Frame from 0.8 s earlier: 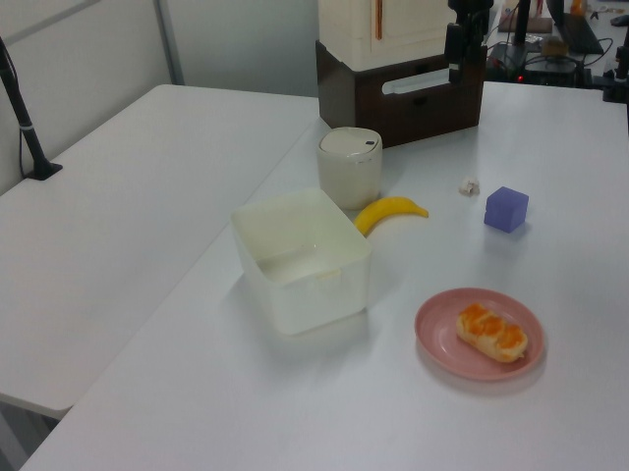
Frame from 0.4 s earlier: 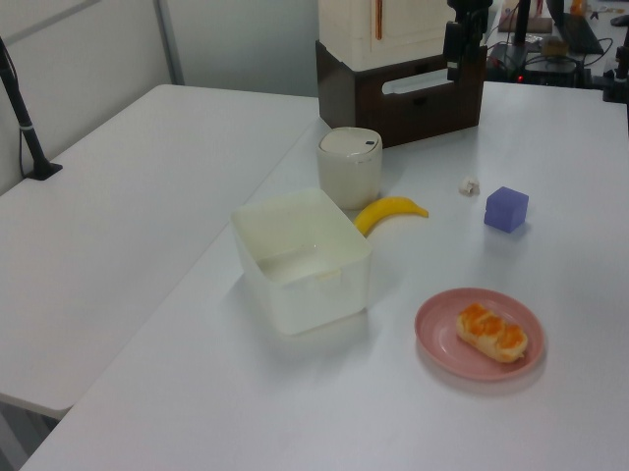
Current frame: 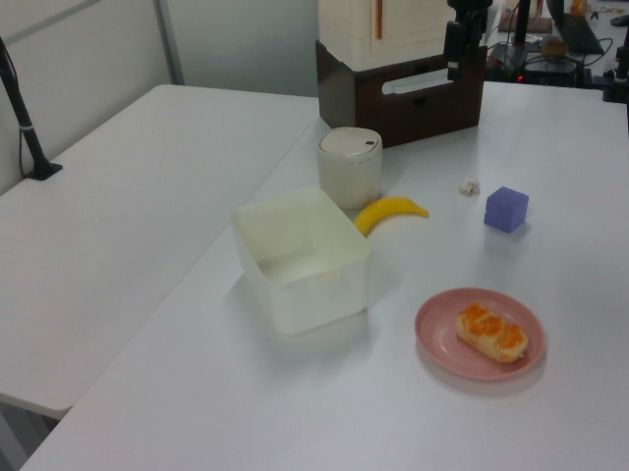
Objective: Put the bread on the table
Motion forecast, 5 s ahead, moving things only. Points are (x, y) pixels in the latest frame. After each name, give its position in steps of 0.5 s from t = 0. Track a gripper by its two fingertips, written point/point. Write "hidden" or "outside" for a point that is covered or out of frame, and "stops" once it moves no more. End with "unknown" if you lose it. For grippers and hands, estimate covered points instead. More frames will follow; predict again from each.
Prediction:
bread roll with orange topping: (491, 333) (491, 333) (491, 333) (491, 333) (491, 333) (491, 333) (491, 333) (491, 333) (492, 333) (481, 318) (466, 285)
gripper: (472, 64)/(456, 81) (472, 64)/(456, 82) (472, 63)/(456, 81) (471, 75)/(457, 94) (460, 142)/(447, 164) (486, 205)/(481, 235) (503, 255)/(501, 290) (501, 291)/(499, 331) (503, 303)/(503, 342) (500, 322)/(500, 331) (474, 282)/(473, 285)

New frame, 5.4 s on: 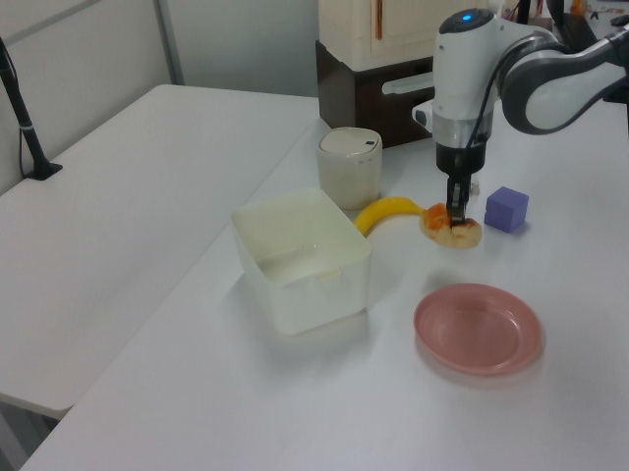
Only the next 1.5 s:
bread roll with orange topping: (450, 227) (456, 217) (474, 253) (474, 253)
gripper: (459, 227)/(459, 229) (460, 206)/(459, 210) (458, 170)/(448, 194) (463, 113)/(448, 136)

